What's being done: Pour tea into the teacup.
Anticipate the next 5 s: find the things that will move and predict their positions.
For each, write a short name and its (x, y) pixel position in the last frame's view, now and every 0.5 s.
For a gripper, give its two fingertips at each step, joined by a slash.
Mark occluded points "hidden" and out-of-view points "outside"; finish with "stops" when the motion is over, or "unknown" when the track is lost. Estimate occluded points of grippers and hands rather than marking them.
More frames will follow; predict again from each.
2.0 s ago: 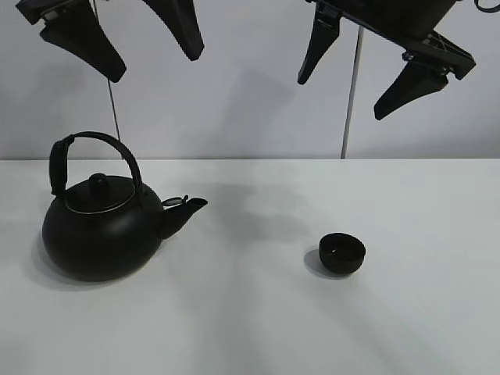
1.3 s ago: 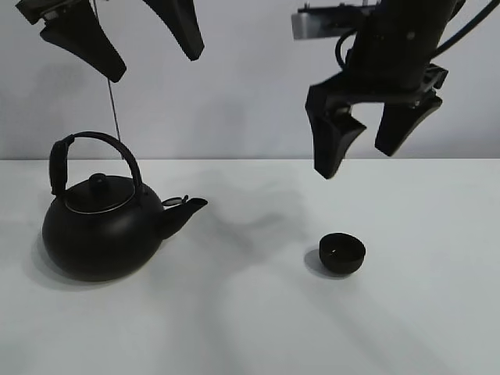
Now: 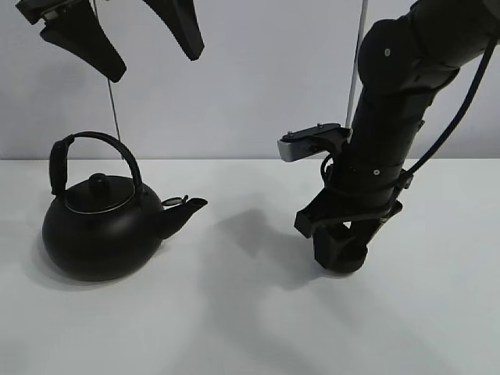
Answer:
small black teacup: (344, 253) (327, 226) (279, 231) (263, 238) (261, 242) stops
right gripper: (327, 267)/(361, 246) (306, 240)/(344, 220) (258, 246)/(295, 225) (243, 253)/(279, 233) (243, 258)/(278, 237) (243, 255)/(281, 234) (244, 240)/(297, 216) (310, 153)/(380, 149) (344, 95)/(422, 103) (343, 94)/(421, 104) (339, 93)/(418, 105)

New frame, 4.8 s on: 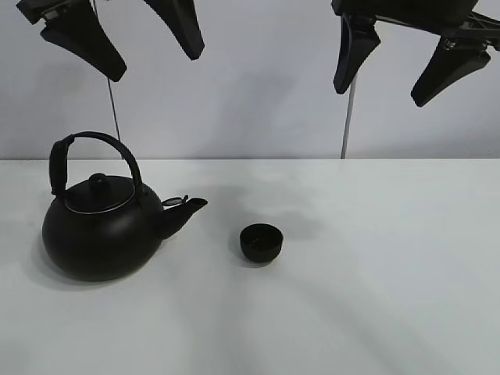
left gripper: (116, 80)/(195, 59) (116, 80)/(195, 59) (116, 80)/(195, 59) (115, 80)/(193, 59) (96, 64)/(119, 45) (68, 124)/(66, 112) (78, 178)/(64, 170) (81, 155)/(68, 150) (83, 151)/(70, 145) (90, 161)/(74, 153) (102, 180)/(89, 168)
right gripper: (339, 93)/(418, 105) (338, 92)/(417, 105) (338, 92)/(417, 105) (329, 73)/(404, 89) (318, 42)/(390, 60) (315, 31)/(385, 49) (315, 28)/(384, 48) stops

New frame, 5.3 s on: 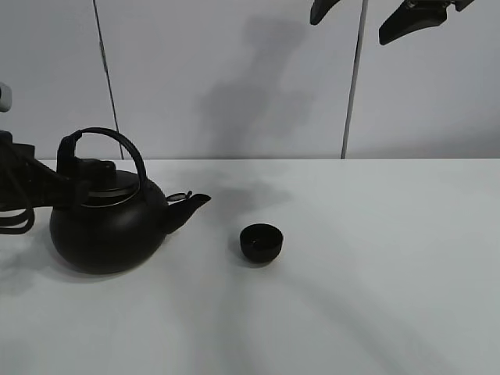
black teapot: (115, 212) (115, 212) (115, 212) (115, 212) (121, 215) (138, 205) (159, 189) (163, 187) (163, 194) stops
left gripper: (100, 181)/(108, 165) (95, 165)/(82, 157) (100, 169)/(105, 150) (106, 171)/(98, 149) (116, 178)/(100, 150) (137, 166)/(120, 139) (160, 150)/(144, 125) (166, 150)/(152, 124) (166, 158)/(155, 131) (164, 161)/(157, 131) (162, 163)/(162, 129)

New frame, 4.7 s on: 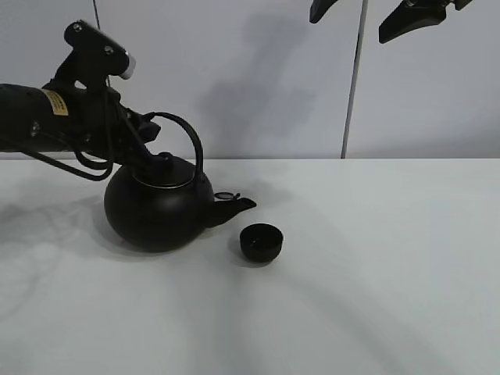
black teapot: (165, 195) (167, 194) (169, 194) (171, 194) (174, 191) (174, 191) (173, 191) (172, 191) (175, 190) (160, 201) (143, 214)
left gripper: (163, 162)/(159, 130) (161, 164)/(164, 128) (159, 164)/(168, 127) (161, 165)/(172, 126) (165, 163)/(176, 123) (167, 164)/(178, 122) (168, 166)/(179, 123) (170, 167)/(179, 123) (166, 161)/(177, 123) (150, 171)/(154, 134) (134, 182)/(128, 145)

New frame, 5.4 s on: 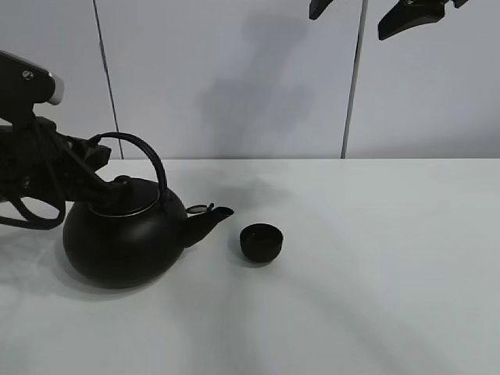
black teapot: (131, 223) (129, 225) (122, 233) (120, 239) (119, 245) stops
left gripper: (122, 190)/(109, 154) (114, 193)/(103, 158) (105, 200)/(93, 165) (100, 206)/(92, 169) (96, 212)/(92, 173) (100, 209)/(100, 172) (101, 200)/(94, 169) (115, 183)/(64, 163) (108, 189)/(48, 166) (95, 148)/(62, 136) (91, 94)/(76, 86)

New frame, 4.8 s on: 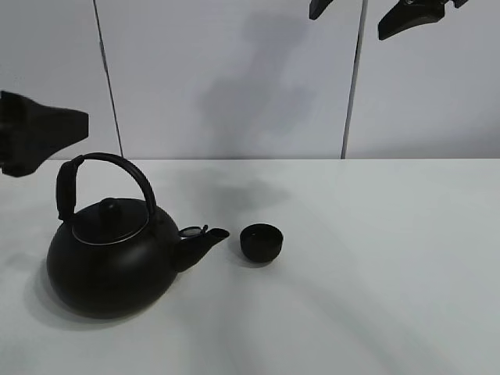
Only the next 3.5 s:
left gripper: (87, 125)/(70, 119) (86, 66)/(84, 57) (52, 27)/(103, 21) (51, 27)/(129, 25) (78, 53)/(152, 42) (74, 81)/(143, 63) (75, 93)/(142, 77) (76, 99)/(143, 84)
right gripper: (312, 20)/(381, 39) (312, 20)/(381, 39) (312, 20)/(381, 39) (312, 20)/(381, 39) (312, 20)/(381, 39) (302, 28)/(370, 58) (301, 69)/(374, 98) (302, 94)/(377, 122)

